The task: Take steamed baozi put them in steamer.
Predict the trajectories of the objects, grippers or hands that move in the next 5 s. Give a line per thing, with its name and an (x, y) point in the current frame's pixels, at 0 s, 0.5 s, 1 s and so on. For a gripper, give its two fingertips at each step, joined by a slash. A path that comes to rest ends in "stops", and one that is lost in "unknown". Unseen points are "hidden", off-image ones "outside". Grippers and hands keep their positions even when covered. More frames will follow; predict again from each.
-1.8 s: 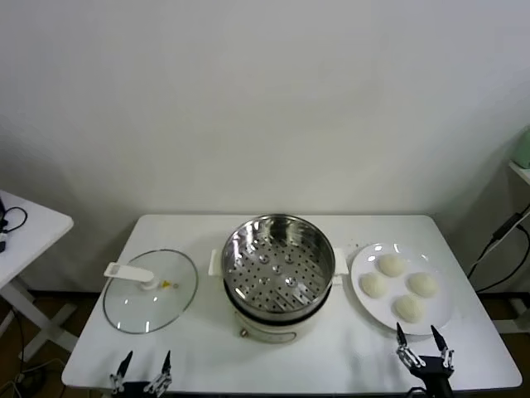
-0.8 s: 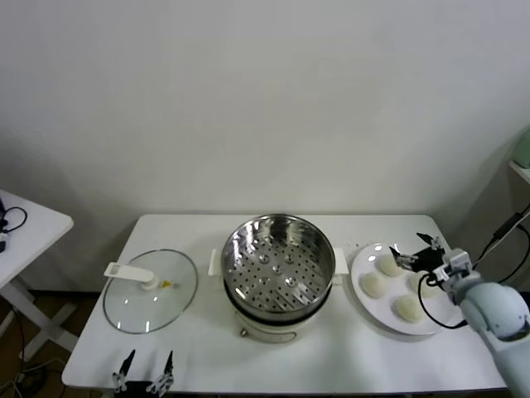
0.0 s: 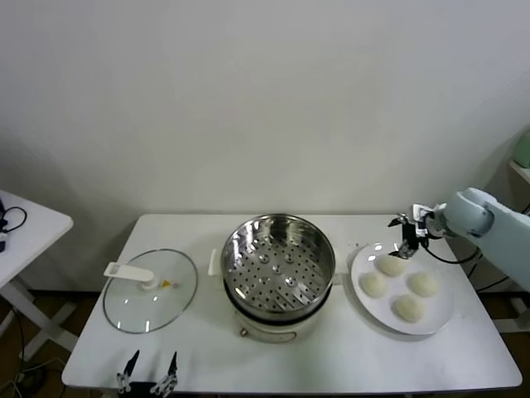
white steamed baozi: (391, 265) (391, 265) (390, 265) (389, 265) (387, 258) (363, 225) (320, 215) (290, 229) (278, 240) (274, 243) (273, 243)
robot's left gripper: (147, 346)/(182, 347) (144, 351)/(179, 351) (142, 357)/(178, 356) (141, 358)/(177, 358) (139, 359)/(175, 358) (140, 359)/(176, 358) (142, 361)/(178, 361) stops
robot's right gripper: (396, 218)/(395, 247) (400, 227)/(408, 254) (397, 234)/(405, 260) (393, 243)/(400, 268) (392, 240)/(398, 259) (363, 198)/(374, 218) (304, 189)/(324, 207) (278, 209)/(300, 219) (265, 221)/(287, 229) (262, 222)/(285, 230) (266, 205)/(295, 218)

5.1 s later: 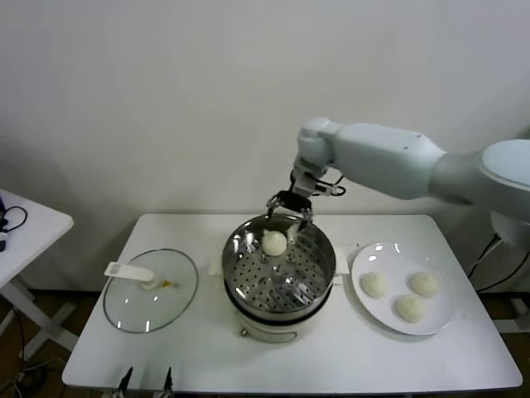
white steamed baozi: (373, 284) (373, 284) (373, 284) (373, 284) (372, 280) (368, 260) (334, 225) (283, 227) (261, 242) (256, 252) (252, 262)
robot's right gripper: (273, 200)/(302, 215) (340, 201)/(358, 229) (374, 239)/(384, 268) (374, 255)/(382, 283) (374, 261)/(379, 283) (369, 238)/(374, 261) (337, 192)/(343, 218) (275, 191)/(283, 218) (255, 223)/(262, 248) (249, 232)/(257, 256) (246, 233)/(254, 260)

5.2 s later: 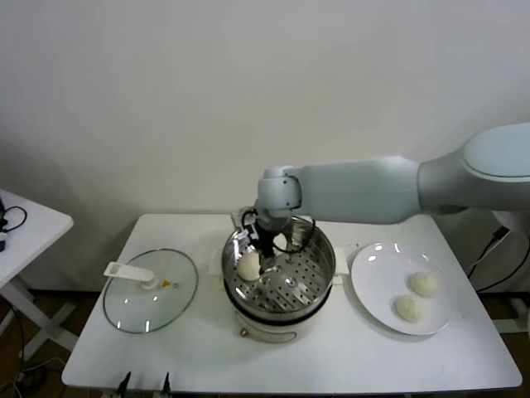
white steamed baozi: (409, 308) (409, 308) (409, 308) (409, 308) (408, 307) (407, 305) (405, 293) (360, 257) (318, 236) (288, 271) (279, 290)
robot's left gripper: (139, 368)/(176, 367) (136, 370)/(173, 370) (137, 371)/(174, 371) (134, 376)/(171, 375) (134, 378)/(171, 377) (133, 378)/(170, 377) (131, 378)/(168, 377) stops
robot's right gripper: (250, 227)/(260, 257) (305, 204)/(316, 236) (376, 226)/(387, 257) (399, 266)/(411, 297) (405, 278)/(417, 309) (406, 283)/(417, 309) (402, 276)/(411, 297) (374, 216)/(389, 237) (307, 210)/(329, 228) (274, 249)/(299, 258) (264, 268)/(288, 274)

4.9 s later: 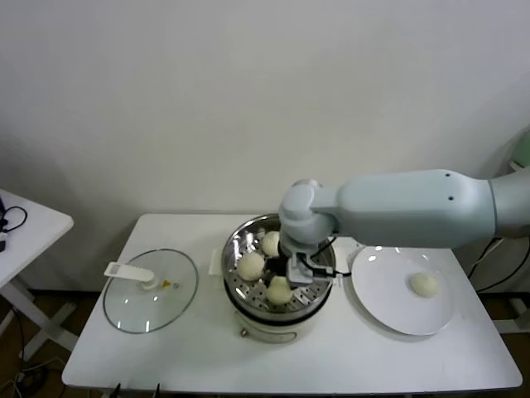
white steamed baozi: (423, 284) (423, 284) (423, 284) (423, 284) (423, 284) (421, 277) (419, 268) (408, 253) (366, 223) (324, 235) (308, 254)
robot's right gripper: (266, 265)/(290, 271) (260, 270)/(288, 276) (290, 233)/(322, 250) (382, 221)/(403, 249) (416, 244)/(431, 273) (425, 261)/(439, 289) (427, 267)/(436, 286) (416, 242)/(423, 259) (371, 199)/(378, 219) (325, 208)/(333, 229) (307, 230)/(315, 250)

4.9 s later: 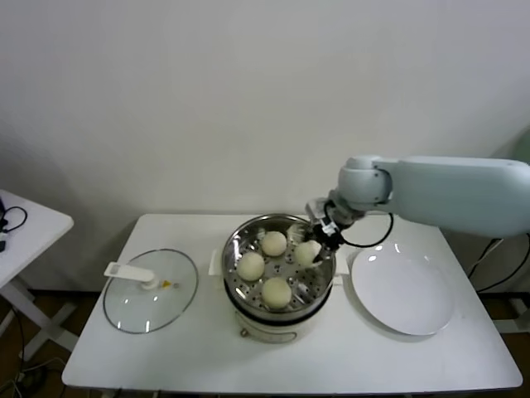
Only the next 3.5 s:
white steamed baozi: (308, 253) (307, 257) (306, 261) (305, 265) stops
robot's left gripper: (130, 384)/(168, 385) (128, 385)/(166, 385) (130, 382)/(167, 383) (133, 377)/(171, 377) (134, 372)/(171, 372) stops
robot's right gripper: (308, 225)/(315, 245) (304, 236)/(312, 260) (306, 220)/(315, 251) (321, 189)/(314, 221) (332, 180)/(313, 210) (361, 241)/(334, 262) (385, 314)/(356, 327) (395, 329)/(364, 339)

